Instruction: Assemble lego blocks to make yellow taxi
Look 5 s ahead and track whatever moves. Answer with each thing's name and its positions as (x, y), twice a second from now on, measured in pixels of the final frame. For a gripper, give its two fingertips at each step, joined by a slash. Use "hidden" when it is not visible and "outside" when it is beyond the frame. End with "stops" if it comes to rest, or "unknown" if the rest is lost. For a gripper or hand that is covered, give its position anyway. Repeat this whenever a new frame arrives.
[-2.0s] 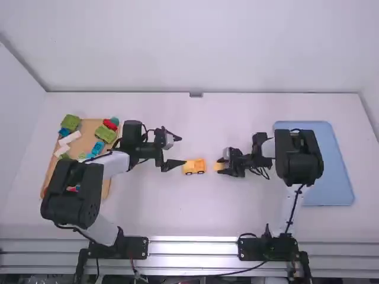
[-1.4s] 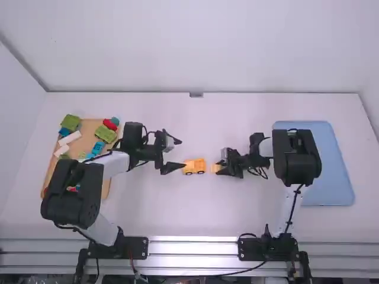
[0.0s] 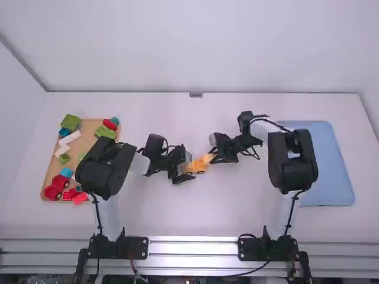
small yellow block: (209, 158) (210, 157) (202, 163) (200, 168) stops
robot's left gripper: (192, 156)/(195, 177) (193, 157)/(195, 178) (194, 162)/(195, 174) (195, 167)/(195, 180) stops
robot's right gripper: (210, 161)/(209, 155) (210, 160)/(209, 154) (203, 166)/(202, 160) (201, 170)/(200, 165) (201, 172)/(201, 166) (200, 175)/(199, 166) (202, 174)/(201, 163) (201, 173)/(200, 163) stops

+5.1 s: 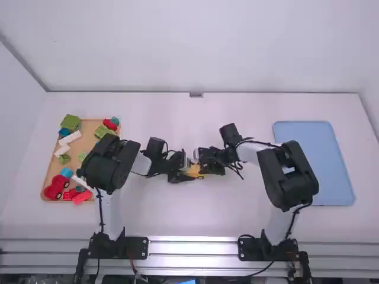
robot's left gripper: (194, 166)/(195, 178) (195, 166)/(195, 178) (195, 165)/(195, 178) (195, 165)/(195, 178) (195, 164)/(195, 176) (195, 155)/(194, 176) (179, 139)/(182, 162) (111, 122)/(132, 131) (83, 130)/(105, 126) (64, 156)/(80, 138) (53, 164)/(70, 142)
robot's right gripper: (199, 172)/(198, 165) (199, 173)/(198, 161) (198, 167)/(198, 167) (198, 169)/(198, 169) (203, 164)/(203, 142) (195, 153)/(197, 132) (193, 142)/(197, 122) (168, 136)/(172, 115) (150, 136)/(152, 111) (140, 138)/(142, 112) (140, 137)/(144, 112)

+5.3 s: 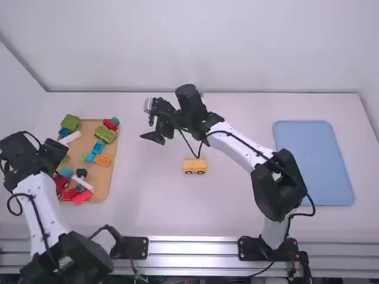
flat orange brick: (102, 160) (102, 160) (102, 160) hidden hidden hidden hidden (125, 112) (153, 120) (174, 128) (178, 130)
robot's left gripper: (42, 172)/(58, 147) (74, 149)/(94, 131) (91, 156)/(109, 139) (97, 166)/(109, 150) (103, 166)/(110, 156) (105, 165)/(109, 159) (106, 163)/(109, 158) (115, 119)/(120, 117) (156, 122)/(159, 127) (179, 128)/(180, 135) (180, 128)/(181, 134)
robot's right gripper: (141, 135)/(146, 110) (149, 128)/(155, 103) (149, 127)/(155, 103) (149, 128)/(156, 103) (150, 129)/(156, 105) (150, 129)/(156, 105) (150, 129)/(156, 105) (151, 124)/(160, 103) (178, 123)/(176, 102) (183, 138)/(176, 117) (177, 133)/(176, 108)

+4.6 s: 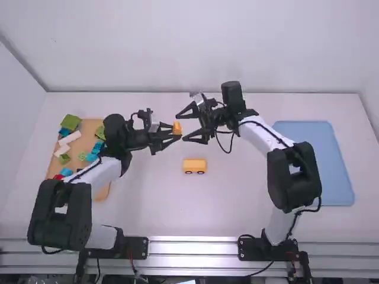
flat orange brick: (177, 129) (178, 130) (180, 132) (180, 132) (180, 133) (195, 128) (222, 153) (225, 163) stops
robot's left gripper: (179, 129)/(180, 135) (180, 127)/(181, 133) (182, 132)/(183, 139) (183, 134)/(183, 141) (183, 130)/(183, 145) (161, 126)/(177, 133) (148, 123)/(168, 128) (163, 127)/(177, 143) (163, 127)/(177, 143) (164, 128)/(178, 145) (179, 137)/(184, 159)
robot's right gripper: (183, 138)/(176, 117) (176, 134)/(177, 106) (181, 138)/(185, 116) (178, 140)/(178, 127) (179, 135)/(180, 129) (193, 125)/(197, 121) (215, 147)/(221, 144) (218, 169)/(220, 164) (220, 172)/(227, 153) (215, 150)/(223, 130) (219, 163)/(225, 143)

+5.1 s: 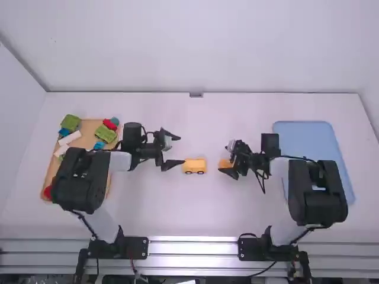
flat orange brick: (226, 164) (226, 164) (223, 164) (217, 162) (211, 161) (206, 161) (201, 161) (197, 161) stops
robot's left gripper: (181, 138)/(184, 161) (184, 141)/(185, 164) (184, 146)/(184, 170) (187, 152)/(187, 176) (195, 152)/(196, 173) (197, 158)/(197, 169) stops
robot's right gripper: (219, 168)/(225, 148) (222, 176)/(230, 156) (226, 169)/(230, 157) (222, 164)/(224, 159) (212, 164)/(212, 157) (206, 165)/(206, 159) (197, 165)/(197, 159) stops

